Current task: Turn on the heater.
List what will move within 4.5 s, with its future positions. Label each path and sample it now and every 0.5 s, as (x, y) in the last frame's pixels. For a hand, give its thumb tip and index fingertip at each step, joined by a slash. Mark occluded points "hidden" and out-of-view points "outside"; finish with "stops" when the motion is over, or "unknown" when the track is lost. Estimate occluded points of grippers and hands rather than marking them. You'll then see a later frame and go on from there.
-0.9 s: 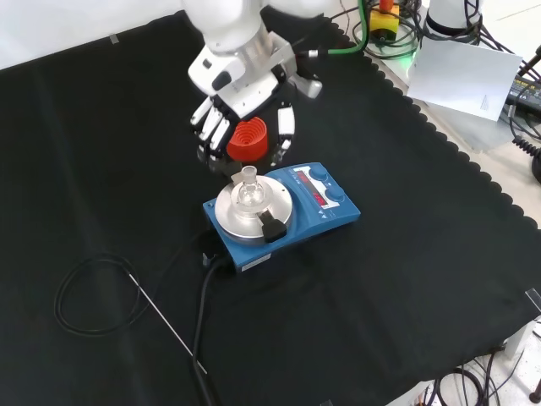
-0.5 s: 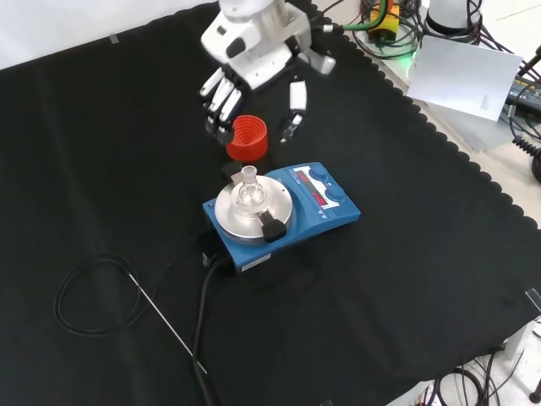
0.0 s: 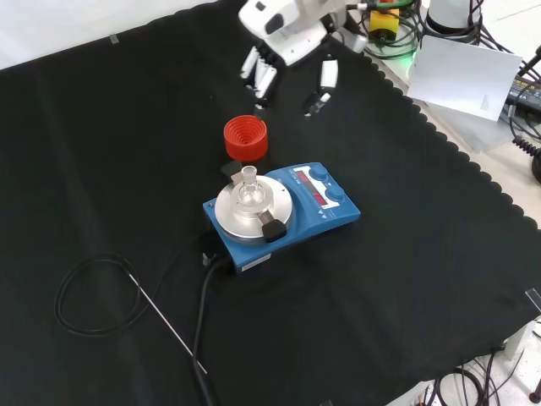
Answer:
white five-fingered robot hand: (306, 115)/(260, 117) (340, 116)/(298, 122) (352, 128)/(318, 142) (363, 145)/(326, 165) (369, 157)/(333, 184) (369, 159)/(333, 186) (368, 161)/(333, 188) (367, 163)/(332, 190) stops

